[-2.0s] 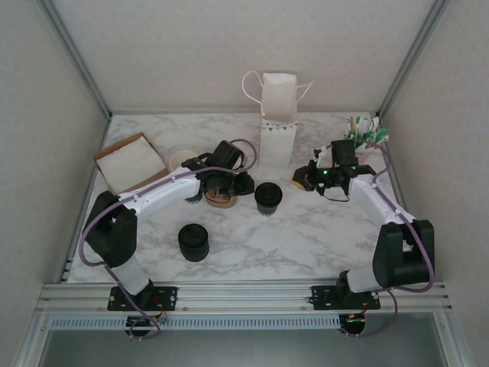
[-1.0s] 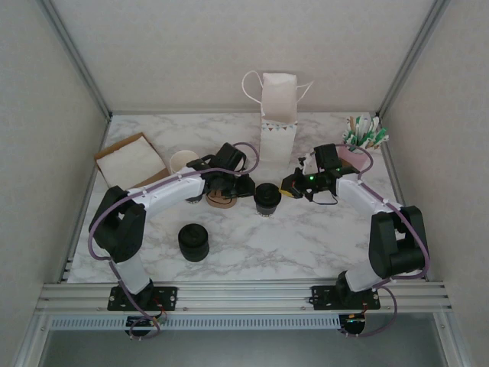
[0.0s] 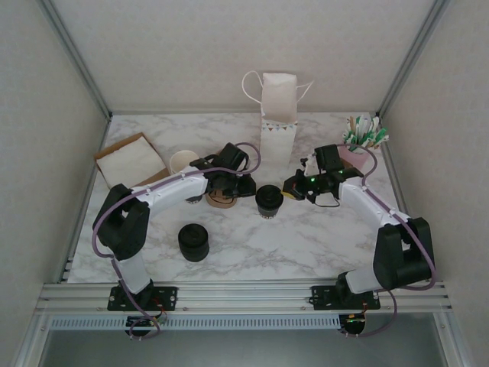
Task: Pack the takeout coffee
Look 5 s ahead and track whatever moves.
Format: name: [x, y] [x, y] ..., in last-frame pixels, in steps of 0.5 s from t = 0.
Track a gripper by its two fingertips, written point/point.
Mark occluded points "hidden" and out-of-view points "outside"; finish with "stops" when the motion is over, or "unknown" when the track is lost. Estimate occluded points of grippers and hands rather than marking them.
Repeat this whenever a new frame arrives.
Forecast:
robot's left gripper: [249, 192]/[253, 192] [250, 191]/[255, 191] [251, 192]/[256, 191] [250, 194]/[255, 193] [250, 193]/[257, 192] [251, 193]/[257, 192] [250, 190]/[259, 188] [233, 169]/[258, 166] [214, 145]/[240, 141] [221, 148]/[247, 144] [223, 149]/[248, 145]
robot's right gripper: [282, 191]/[282, 191] [277, 184]/[277, 184] [266, 188]/[266, 188] [265, 193]/[265, 193] [265, 193]/[265, 193] [265, 193]/[265, 193] [263, 188]/[268, 190] [266, 174]/[284, 178] [283, 186]/[308, 192] [275, 185]/[294, 196] [268, 186]/[284, 198]

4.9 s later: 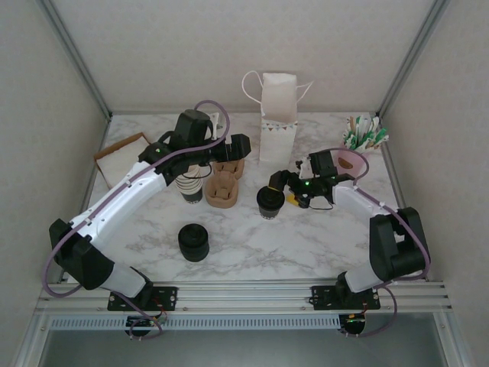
black lidded coffee cup: [270, 201] [263, 205] [256, 209] stops
robot's left gripper: [222, 148]/[247, 144] [223, 150]/[248, 147] [224, 152]/[248, 148] [221, 147]/[246, 143] [202, 114]/[227, 109] [194, 118]/[218, 110] [196, 120]/[219, 113] [197, 124]/[220, 117] [197, 128]/[220, 121] stops
robot's right gripper: [269, 186]/[286, 199] [261, 187]/[277, 199] [249, 194]/[266, 205] [263, 177]/[286, 185] [265, 128]/[286, 130] [260, 108]/[268, 108] [261, 110]/[267, 110] [263, 109]/[264, 109] [261, 110]/[268, 109] [259, 112]/[268, 111] [256, 111]/[270, 109]

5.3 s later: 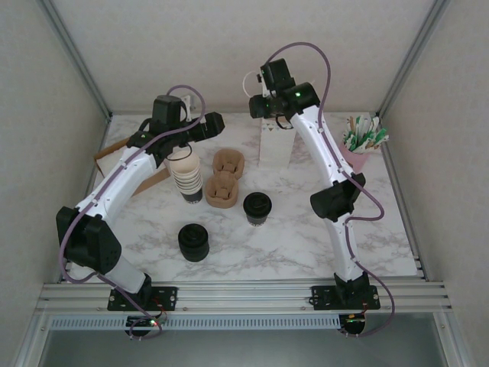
white paper bag with handles: [278, 122] [279, 123] [279, 124] [286, 133] [302, 155] [313, 168] stops
robot's left gripper: [197, 129]/[220, 122] [197, 129]/[220, 122] [196, 130]/[219, 123] [198, 132]/[220, 124] [200, 132]/[222, 124] [209, 136]/[230, 129] [214, 135]/[236, 128] [215, 136]/[237, 129] [201, 122]/[224, 115] [171, 130]/[196, 121] [165, 145]/[190, 134]
robot's right gripper: [256, 109]/[271, 107] [259, 108]/[268, 107] [261, 112]/[264, 111] [274, 114]/[274, 114] [296, 143]/[296, 143] [307, 165]/[307, 165] [308, 169]/[315, 166] [309, 169]/[321, 164] [298, 162]/[330, 152] [265, 177]/[293, 164] [236, 174]/[266, 166]

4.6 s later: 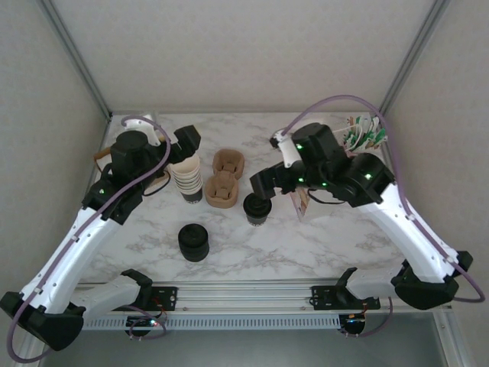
robot's left gripper: [168, 137]/[193, 128] [165, 146]/[189, 134] [164, 142]/[184, 127] [163, 143]/[182, 128] [163, 147]/[181, 132] stops
robot's right gripper: [255, 180]/[283, 167] [234, 171]/[265, 164] [234, 157]/[255, 157] [223, 161]/[238, 161] [220, 170]/[232, 170] [218, 173]/[231, 173] [219, 174]/[231, 175] [224, 173]/[235, 173] [228, 167]/[241, 166] [227, 176]/[243, 174] [227, 181]/[245, 177]

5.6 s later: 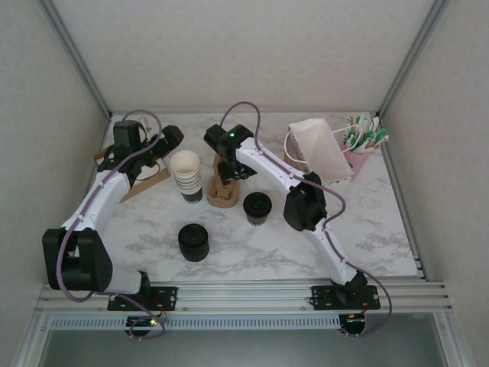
brown pulp cup carrier stack: [225, 178] [230, 177] [238, 175] [241, 174] stops
robot's left gripper: [162, 150]/[179, 134] [162, 150]/[179, 134] [163, 148]/[180, 133] [169, 150]/[185, 135] [182, 148]/[193, 137] [186, 149]/[195, 139] [187, 148]/[196, 138] [187, 148]/[197, 138] [185, 145]/[194, 135] [186, 138]/[194, 129] [203, 136]/[211, 127]
robot's right gripper: [232, 180]/[249, 174] [238, 178]/[254, 171] [248, 166]/[265, 161] [230, 168]/[246, 161] [236, 171]/[250, 165] [235, 172]/[248, 166] [235, 172]/[247, 167] [237, 172]/[245, 168] [237, 171]/[244, 168] [235, 169]/[242, 166] [237, 166]/[244, 164]

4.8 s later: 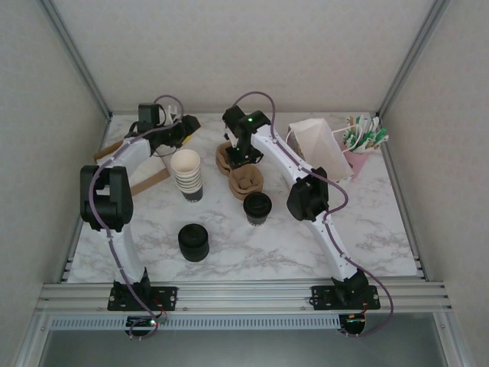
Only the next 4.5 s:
robot's left gripper: [192, 135]/[201, 126] [210, 140]/[214, 136] [218, 147]/[223, 141] [220, 150]/[226, 144] [219, 149]/[225, 143] [221, 151]/[227, 145] stops

